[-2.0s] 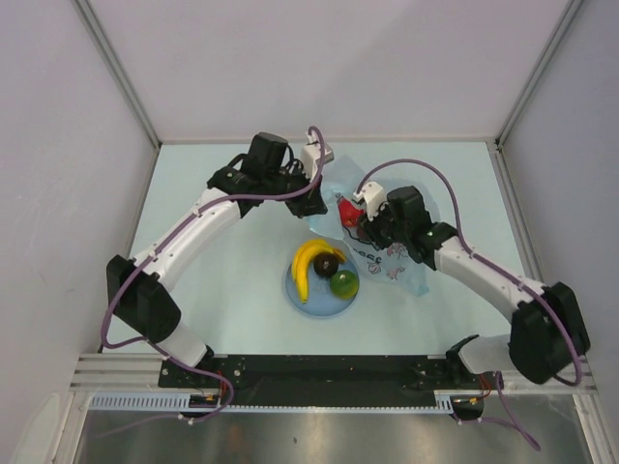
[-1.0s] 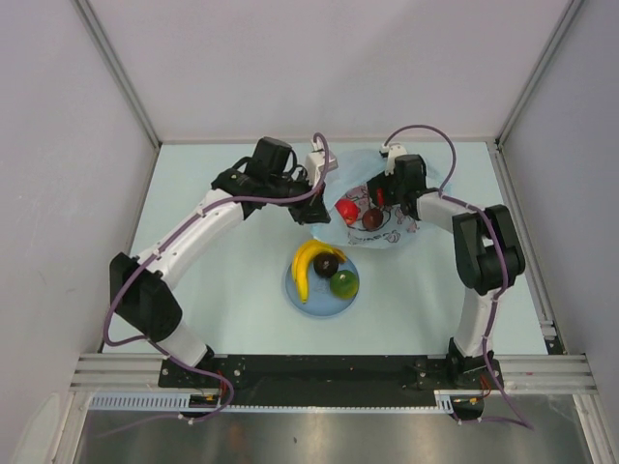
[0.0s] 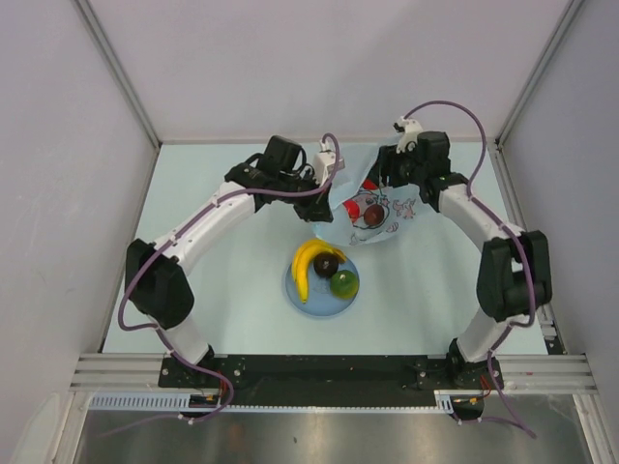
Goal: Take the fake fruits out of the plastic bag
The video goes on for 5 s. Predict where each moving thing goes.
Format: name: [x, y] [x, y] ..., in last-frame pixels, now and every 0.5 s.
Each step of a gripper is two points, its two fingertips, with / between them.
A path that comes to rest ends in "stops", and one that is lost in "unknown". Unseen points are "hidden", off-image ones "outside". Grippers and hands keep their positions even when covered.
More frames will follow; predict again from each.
light blue plastic bag: [371, 195] [381, 186] [389, 187] [389, 187] [389, 187] [389, 187] [386, 191] [385, 194] [380, 196] stops
red-orange mango: [373, 182] [353, 244] [329, 284] [317, 282] [314, 281] [313, 285] [315, 292] stops
red apple: [350, 209] [349, 208] [349, 207] [349, 207] [349, 207] [349, 207] [350, 209] [349, 211] [348, 210] [349, 203] [365, 211]
robot's right gripper: [368, 176]/[384, 172] [352, 248]/[363, 236] [333, 293]/[334, 272] [318, 288]/[318, 268] [315, 287]/[315, 264] [317, 288]/[317, 255] [356, 224]/[372, 203] [357, 220]/[376, 209] [338, 209]/[363, 201] [340, 205]/[360, 199] [357, 212]/[375, 196]

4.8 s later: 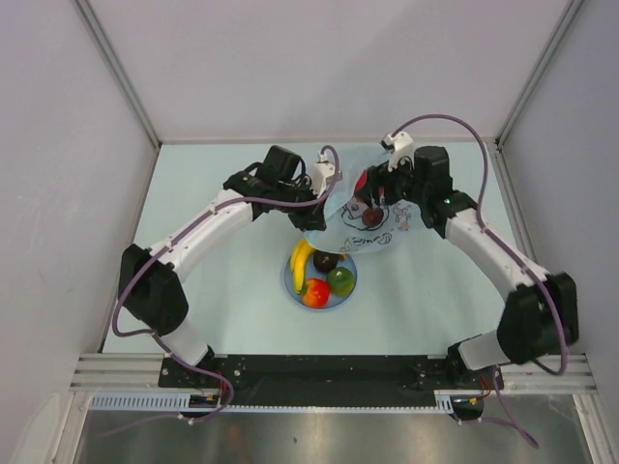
light blue plastic bag: [371, 198] [382, 194] [387, 192] [389, 190] [389, 190] [389, 190] [390, 191] [384, 196] [381, 197] [383, 196] [377, 197]
red apple: [368, 185] [356, 249] [338, 268] [323, 269] [315, 263] [313, 262] [317, 264] [321, 265] stops
robot's left gripper: [326, 228]/[326, 228] [329, 224]/[329, 224] [329, 223]/[329, 223] [328, 222]/[328, 222] [328, 221]/[328, 221] [328, 222]/[328, 222] [335, 210]/[335, 210] [332, 218]/[332, 218] [332, 215]/[332, 215] [331, 214]/[331, 214] [325, 221]/[325, 221]
robot's right gripper: [358, 193]/[378, 181] [356, 279]/[363, 255] [342, 297]/[341, 271] [327, 281]/[327, 255] [311, 277]/[311, 250] [311, 280]/[312, 247] [310, 281]/[314, 249] [345, 245]/[359, 216] [381, 201]/[399, 195] [371, 211]/[396, 208] [368, 218]/[392, 216]

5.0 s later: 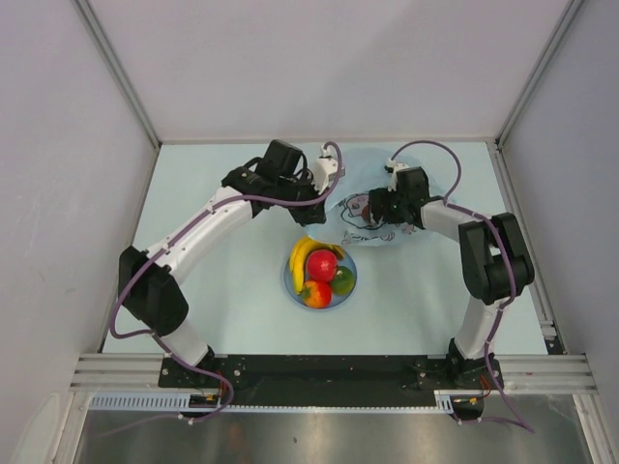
light blue plastic bag: [377, 197] [370, 195] [366, 194] [372, 191] [376, 188] [376, 188] [373, 188] stops
small maroon fruit: [371, 214] [367, 209] [367, 201] [363, 236] [351, 258] [345, 257] [348, 247] [347, 245] [343, 254] stops
robot's right gripper: [368, 218]/[392, 216] [354, 204]/[375, 202] [358, 190]/[375, 186] [357, 249]/[370, 237] [336, 262]/[346, 248] [333, 261]/[343, 249] [352, 232]/[365, 229] [333, 240]/[344, 240] [331, 246]/[343, 246] [332, 244]/[349, 246] [332, 248]/[342, 250]

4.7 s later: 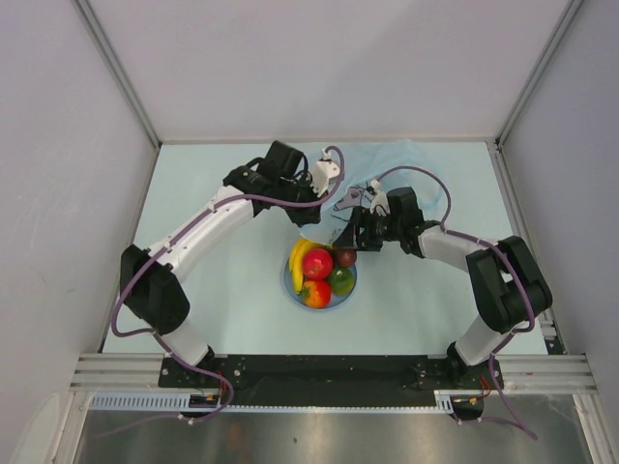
light blue plastic bag: [370, 187] [370, 186] [371, 185] [374, 181] [376, 173] [374, 173] [372, 174] stops
small maroon fruit: [345, 257] [345, 258] [354, 263] [382, 281] [386, 299] [396, 303] [396, 306] hidden [364, 255] [347, 255] [345, 258]
robot's left gripper: [320, 221]/[320, 221] [320, 221]/[320, 221] [321, 219]/[321, 219] [324, 213]/[324, 213] [321, 182]/[321, 182] [316, 186]/[316, 186] [315, 187]/[315, 187] [316, 187]/[316, 187] [315, 192]/[315, 192] stops
robot's right gripper: [333, 245]/[347, 247] [332, 248]/[343, 250] [332, 247]/[349, 250] [334, 246]/[353, 249] [371, 270]/[387, 256] [379, 313]/[379, 289] [394, 315]/[391, 292] [395, 307]/[393, 290] [353, 257]/[361, 248] [337, 249]/[346, 246] [333, 253]/[345, 250]

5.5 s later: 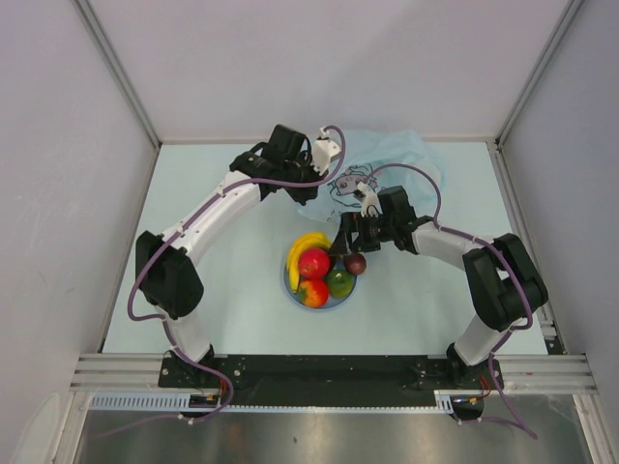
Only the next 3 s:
robot's left gripper: [316, 196]/[316, 196] [317, 196]/[317, 196] [318, 194]/[318, 194] [320, 193]/[320, 193] [320, 193]/[320, 193] [308, 158]/[324, 172] [255, 141]/[287, 161]
robot's right gripper: [329, 252]/[348, 250] [332, 242]/[352, 242] [354, 236]/[368, 236] [365, 250]/[365, 250] [365, 251]/[365, 251] [379, 236]/[392, 237] [398, 237]/[427, 237]

